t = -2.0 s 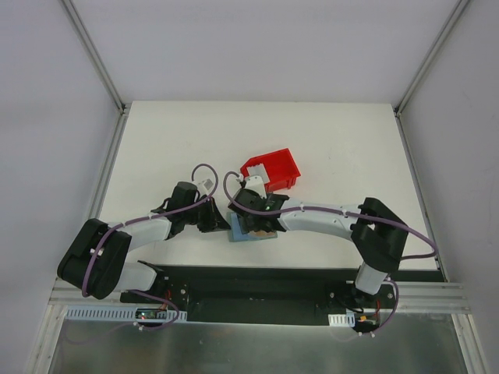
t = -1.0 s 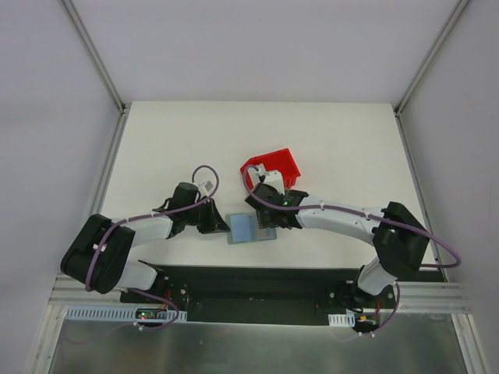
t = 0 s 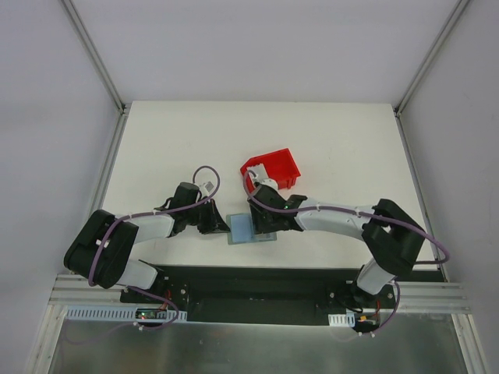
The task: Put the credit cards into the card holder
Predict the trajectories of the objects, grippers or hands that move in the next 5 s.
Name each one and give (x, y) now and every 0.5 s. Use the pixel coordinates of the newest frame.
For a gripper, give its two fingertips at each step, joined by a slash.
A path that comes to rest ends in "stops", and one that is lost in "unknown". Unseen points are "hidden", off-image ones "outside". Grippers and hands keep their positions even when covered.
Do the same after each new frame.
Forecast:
robot's right gripper: (255, 229)/(266, 227) (254, 222)/(265, 220) (272, 228)/(283, 227) (273, 224)/(284, 224) (260, 226)/(271, 225) (260, 226)/(265, 226) (257, 226)/(257, 226) (253, 223)/(253, 223) (265, 225)/(265, 225) (248, 227)/(248, 227) (235, 229)/(236, 228)

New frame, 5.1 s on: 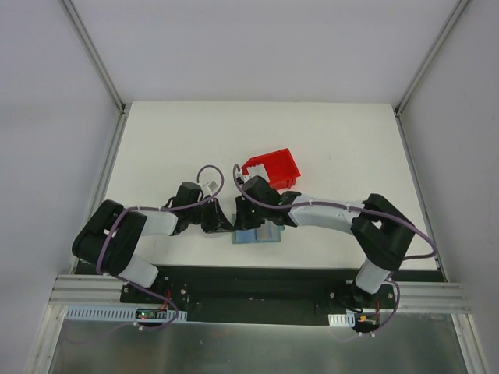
robot's right gripper: (236, 227)/(237, 226) (269, 222)/(270, 222) (253, 225)/(253, 224) (230, 224)/(231, 224) (272, 221)/(273, 221) (273, 228)/(274, 228) (267, 226)/(268, 226) (256, 228)/(258, 228) (237, 227)/(241, 226) (250, 210)/(255, 209) (258, 181)/(274, 180)

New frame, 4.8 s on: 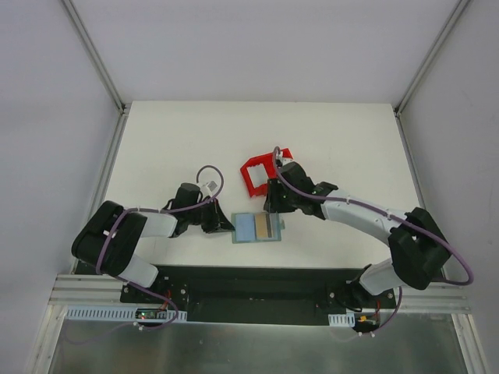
gold credit card: hidden hidden hidden hidden hidden hidden hidden (281, 171) (268, 202) (258, 225) (257, 227)
robot's right gripper: (265, 207)/(274, 206) (256, 169)/(275, 168) (254, 175)/(274, 174) (252, 179)/(269, 178) (255, 177)/(266, 176) (261, 174)/(265, 174) (272, 166)/(272, 166) (284, 164)/(284, 164) (266, 218)/(266, 218) (260, 228)/(260, 228) (260, 229)/(260, 229)

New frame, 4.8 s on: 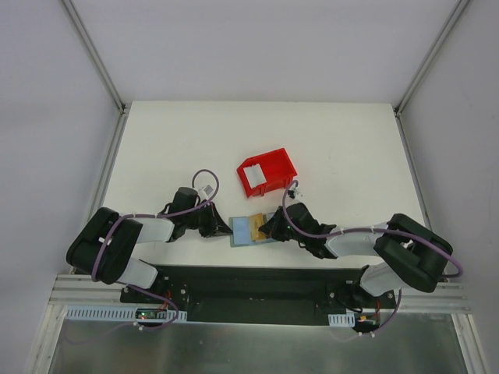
gold credit card: (257, 227) (255, 228) (253, 229) (250, 230) (248, 230) (246, 231) (245, 230) (245, 230) (244, 230) hidden hidden
robot's right gripper: (260, 229)/(260, 229) (261, 232)/(261, 232) (255, 232)/(255, 232) (250, 232)/(257, 233) (249, 229)/(260, 229) (244, 232)/(251, 232) (244, 232)/(252, 230) (236, 231)/(249, 227) (232, 236)/(248, 231) (237, 233)/(247, 229) (247, 230)/(257, 226)

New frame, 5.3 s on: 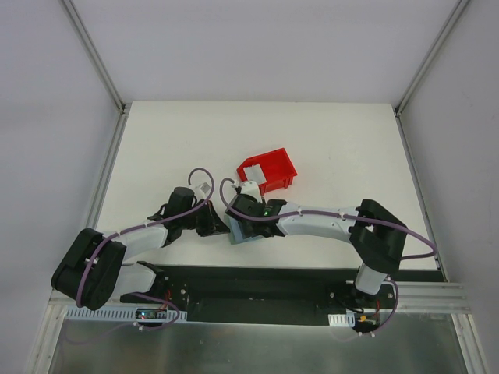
robot's right gripper: (248, 228)/(260, 224) (251, 225)/(263, 221) (257, 221)/(266, 218) (254, 226)/(265, 222) (258, 227)/(266, 225) (259, 228)/(259, 228) (238, 229)/(239, 229) (242, 217)/(254, 215) (247, 169)/(265, 168) (250, 174)/(268, 173) (249, 176)/(264, 176)

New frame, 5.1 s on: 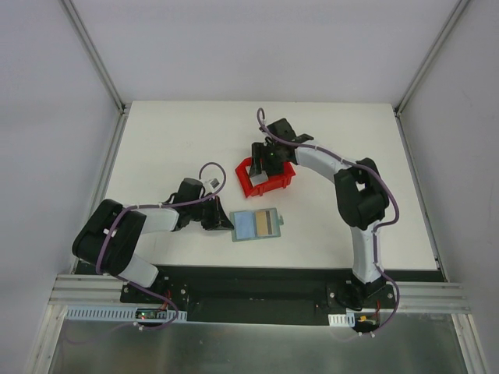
gold credit card: hidden hidden hidden hidden hidden hidden hidden (262, 213) (256, 214) (251, 217) (252, 219)
robot's right gripper: (251, 175)/(264, 175) (252, 174)/(263, 174) (250, 176)/(262, 175) (246, 180)/(258, 178) (246, 178)/(256, 176) (253, 175)/(255, 175) (262, 164)/(262, 164) (273, 182)/(273, 182) (257, 217)/(257, 217) (251, 220)/(251, 220) (253, 221)/(253, 221)

